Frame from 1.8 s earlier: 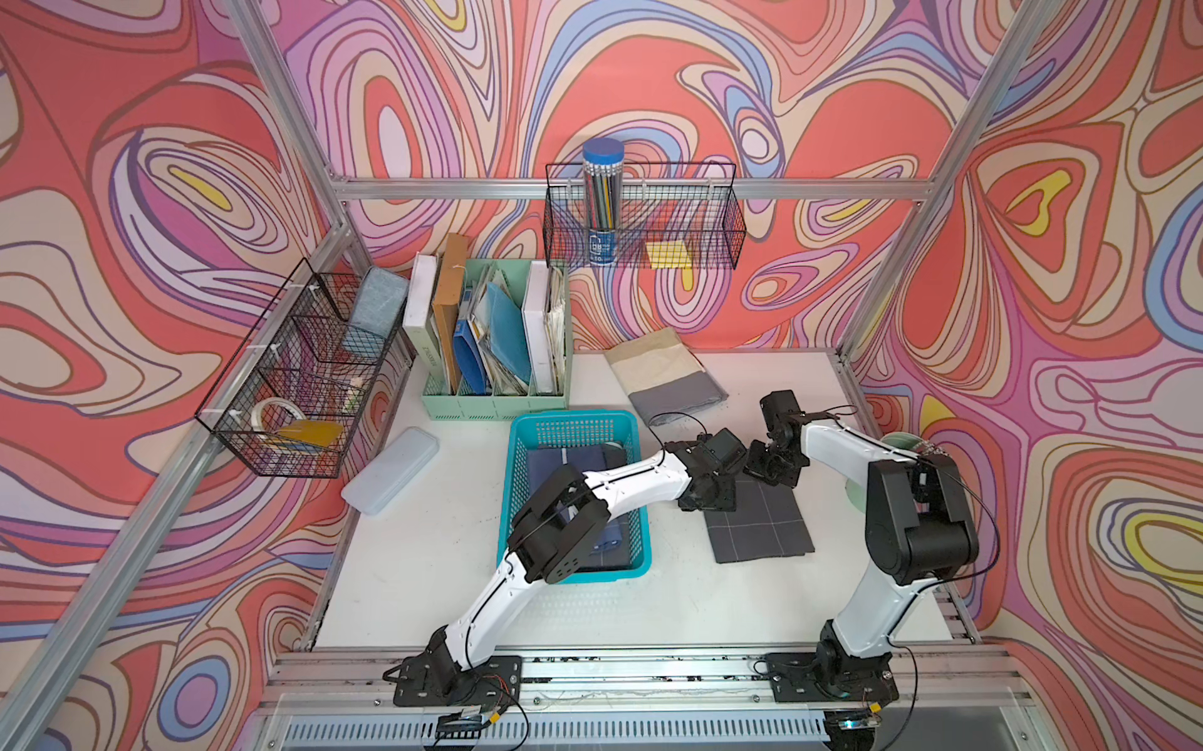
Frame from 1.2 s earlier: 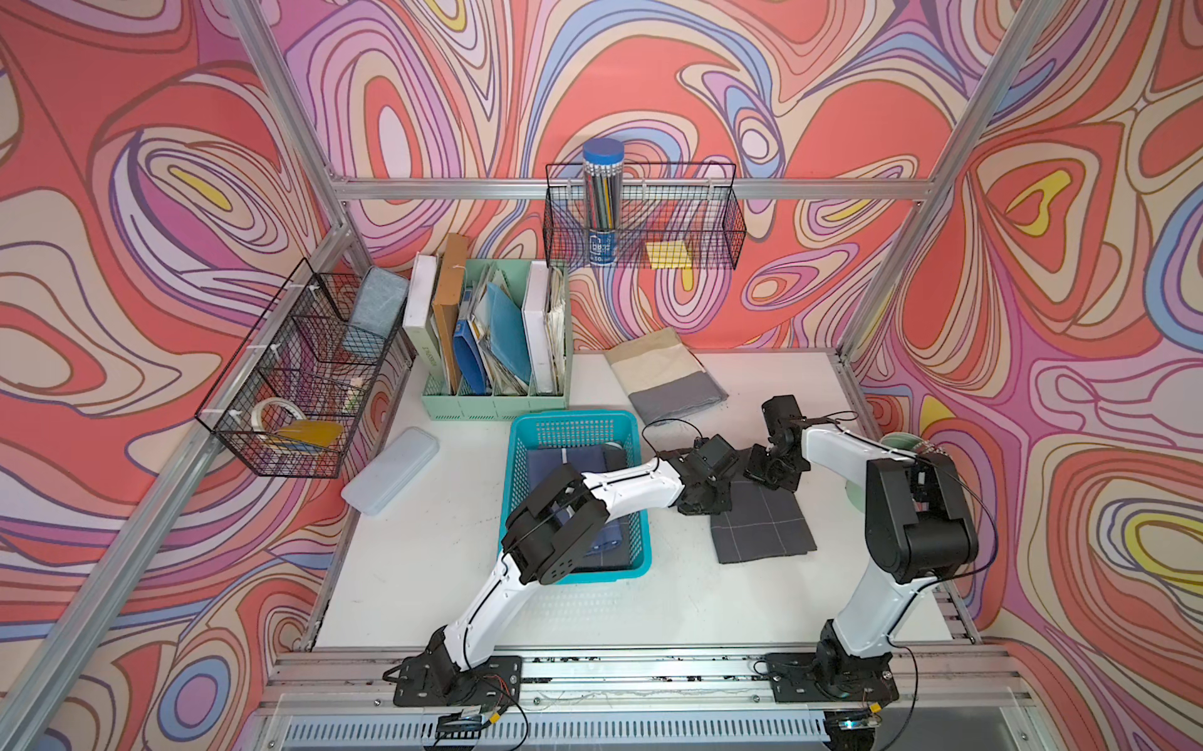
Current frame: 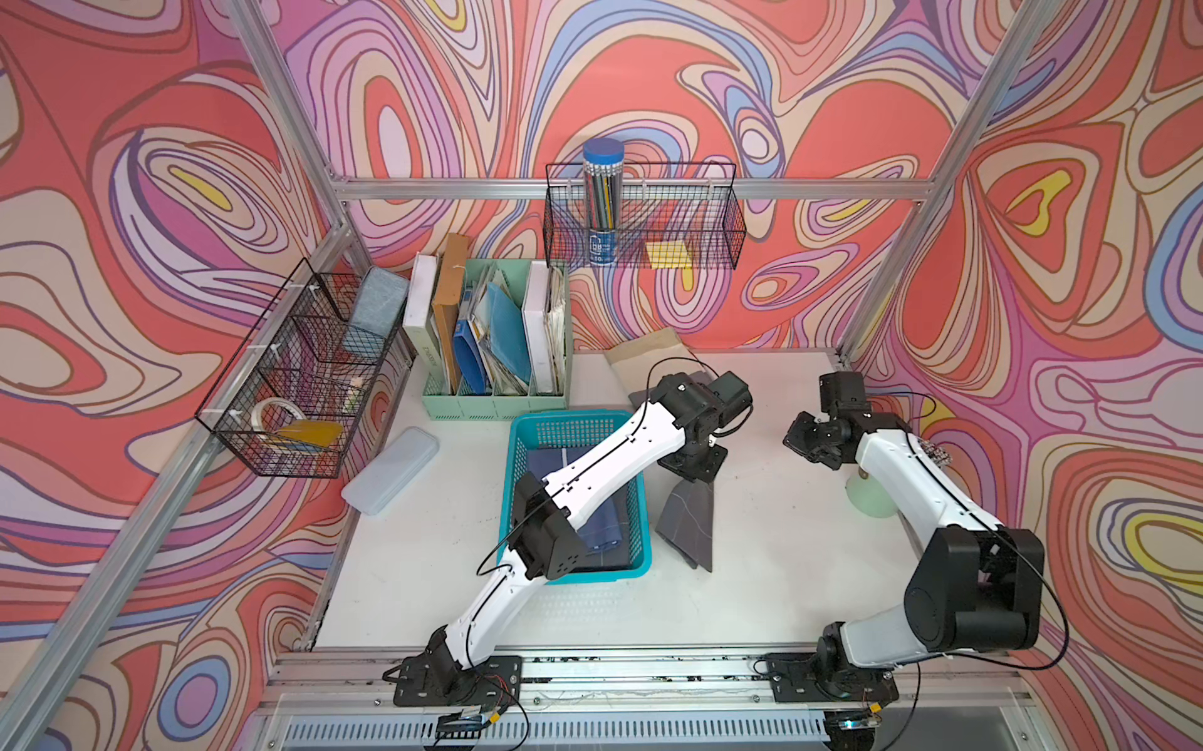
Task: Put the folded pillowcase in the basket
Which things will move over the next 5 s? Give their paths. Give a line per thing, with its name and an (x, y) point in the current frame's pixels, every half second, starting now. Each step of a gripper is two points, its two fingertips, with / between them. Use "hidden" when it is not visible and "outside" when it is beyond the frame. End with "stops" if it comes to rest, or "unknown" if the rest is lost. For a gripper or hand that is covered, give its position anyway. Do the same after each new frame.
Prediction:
dark grey checked pillowcase: (688, 518) (632, 486) (602, 500) (578, 511) stops
beige and grey pillowcase: (664, 375) (664, 375) (664, 375) (664, 375) (664, 375) (664, 375) (664, 375) (664, 375) (672, 388) (708, 440) (723, 458)
robot's left gripper: (692, 476)/(693, 476) (619, 451)/(620, 451) (558, 500)/(559, 500) (541, 505)/(542, 505) (529, 491)/(558, 496) (510, 457)/(554, 463) (485, 444)/(534, 444) (495, 462)/(541, 460) (505, 472)/(548, 470) (576, 465)/(612, 468) (641, 480)/(676, 488)
robot's right gripper: (798, 444)/(799, 445) (793, 443)/(794, 444) (792, 433)/(793, 434) (790, 433)/(791, 434) (786, 432)/(789, 434) (767, 427)/(768, 427) (738, 416)/(739, 416) (688, 394)/(689, 394) (690, 404)/(691, 404) (743, 484)/(745, 484) (779, 484)/(781, 485)

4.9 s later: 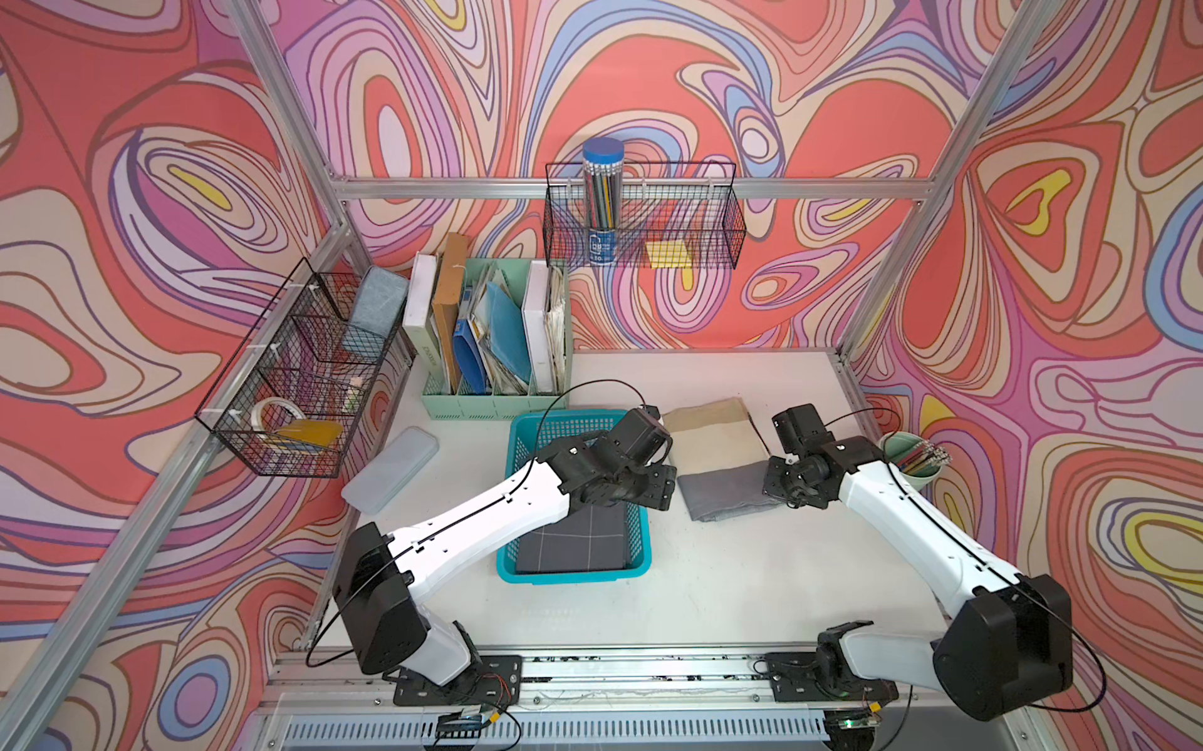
beige and grey pillowcase: (722, 458) (726, 459) (731, 470) (735, 478) (738, 483) (742, 492) (745, 501) (746, 503) (746, 503) (752, 503) (754, 491)
robot's left gripper: (637, 479)/(672, 488) (643, 479)/(679, 488) (652, 490)/(688, 497) (687, 493)/(722, 499) (682, 490)/(717, 496) (681, 497)/(714, 500) (685, 508)/(719, 513) (681, 511)/(715, 515) (684, 514)/(716, 516) (710, 511)/(716, 510) (736, 477)/(737, 477)
robot's right gripper: (781, 490)/(783, 491) (740, 464)/(742, 465) (748, 503)/(750, 504) (763, 519)/(765, 519) (740, 466)/(741, 466) (755, 492)/(756, 492) (777, 490)/(779, 490) (776, 490)/(777, 491) (774, 487)/(776, 488) (774, 488)/(775, 488) (791, 478)/(793, 478)

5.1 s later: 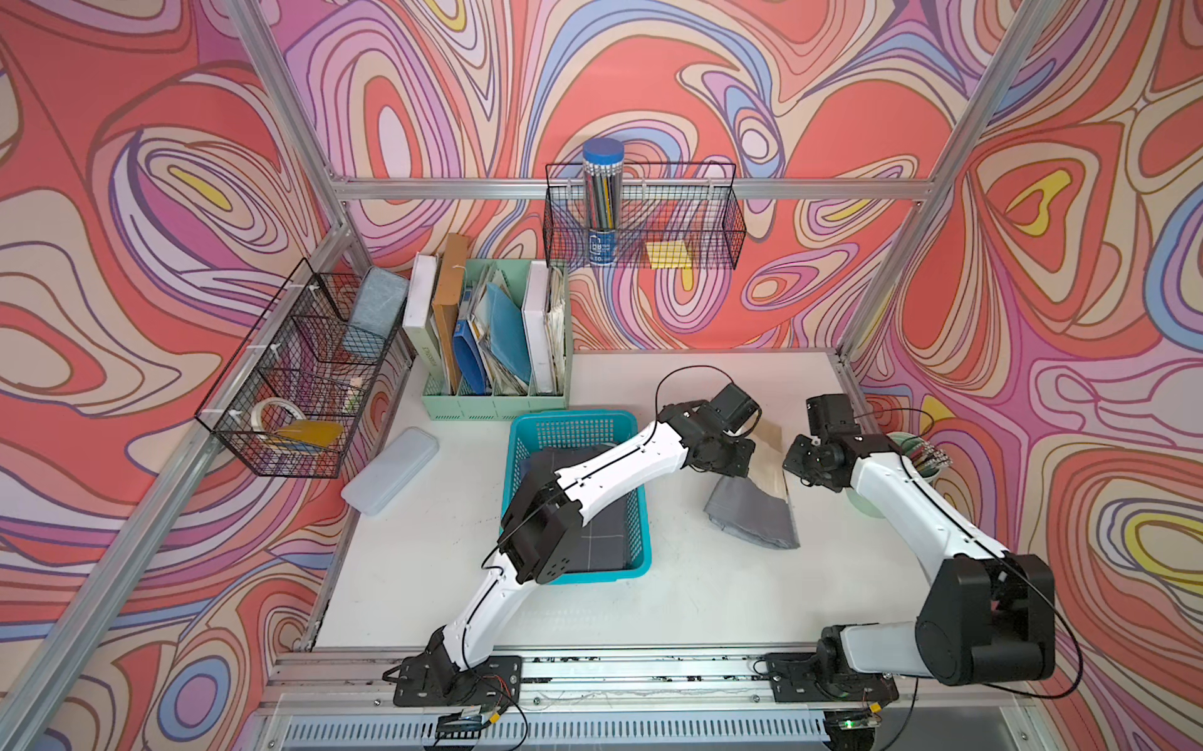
dark grey checked pillowcase: (575, 511) (575, 511) (575, 511) (575, 511) (575, 511) (575, 511) (575, 511) (573, 511) (573, 511) (575, 511) (617, 507)
beige and grey pillowcase: (754, 488) (727, 505) (664, 497) (600, 488) (585, 498) (579, 499) (579, 499) (575, 499) (575, 499) (577, 499) (618, 496)
teal plastic basket: (575, 498) (575, 498) (575, 498) (575, 498) (575, 498) (575, 498) (575, 498) (571, 498) (571, 498) (573, 498) (617, 494)
robot's left gripper: (739, 465)/(740, 466) (717, 471)/(718, 471) (683, 452)/(684, 453) (560, 476)/(562, 476) (543, 491)/(544, 491) (534, 499)/(535, 499) (520, 497)/(545, 501) (491, 463)/(542, 467) (457, 510)/(499, 502) (505, 511)/(516, 507) (549, 508)/(555, 507)
robot's right gripper: (803, 467)/(805, 468) (817, 447)/(818, 448) (815, 446)/(816, 447) (807, 444)/(808, 444) (807, 441)/(808, 442) (805, 441)/(806, 441) (798, 441)/(803, 444) (723, 430)/(766, 444) (638, 475)/(655, 477) (629, 484)/(634, 485) (666, 481)/(671, 482)

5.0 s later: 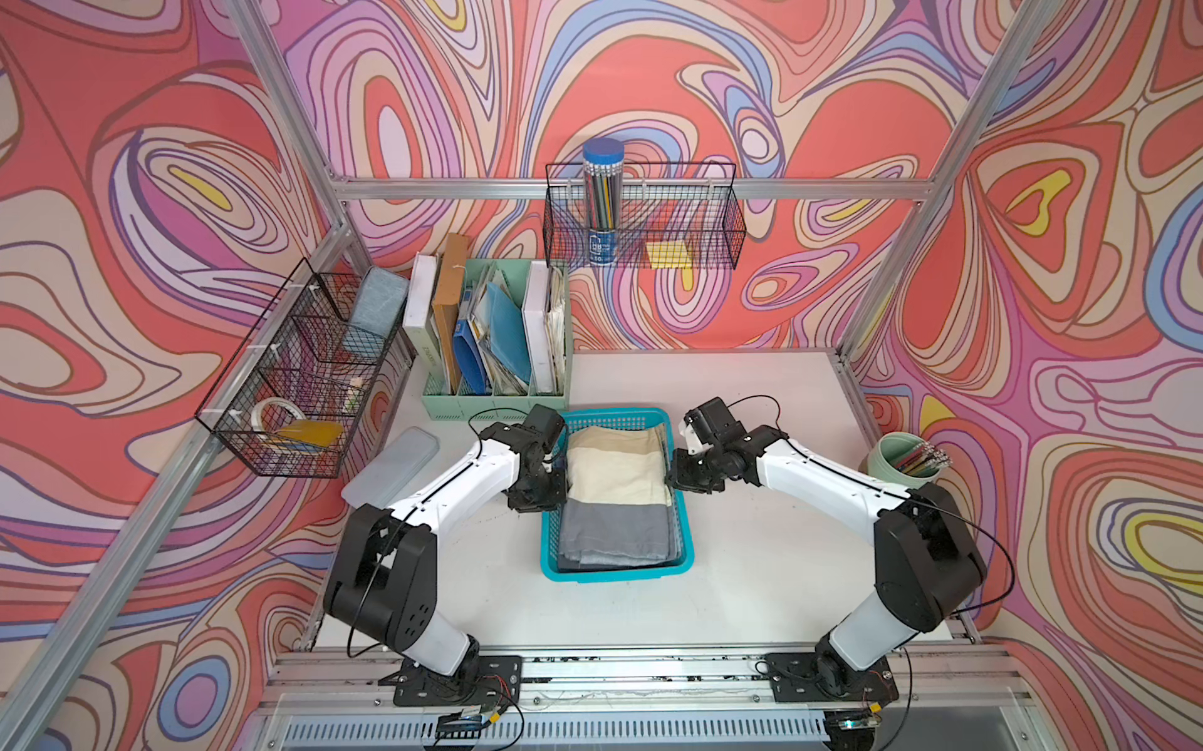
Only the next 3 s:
dark grey checked pillowcase: (617, 507) (633, 505) (650, 503) stops
beige and grey pillowcase: (618, 496) (635, 494) (652, 492) stops
teal plastic basket: (617, 494) (633, 491) (649, 488) stops
robot's left gripper: (549, 508)/(555, 507) (581, 491)/(595, 490) (530, 455)/(581, 457) (461, 452)/(511, 460) (460, 466)/(505, 466) (456, 458)/(501, 455) (458, 457)/(503, 454)
robot's right gripper: (666, 481)/(671, 482) (703, 481)/(714, 483) (706, 447)/(752, 454) (748, 408)/(801, 410) (772, 420)/(825, 420) (759, 447)/(804, 450) (758, 434)/(802, 437)

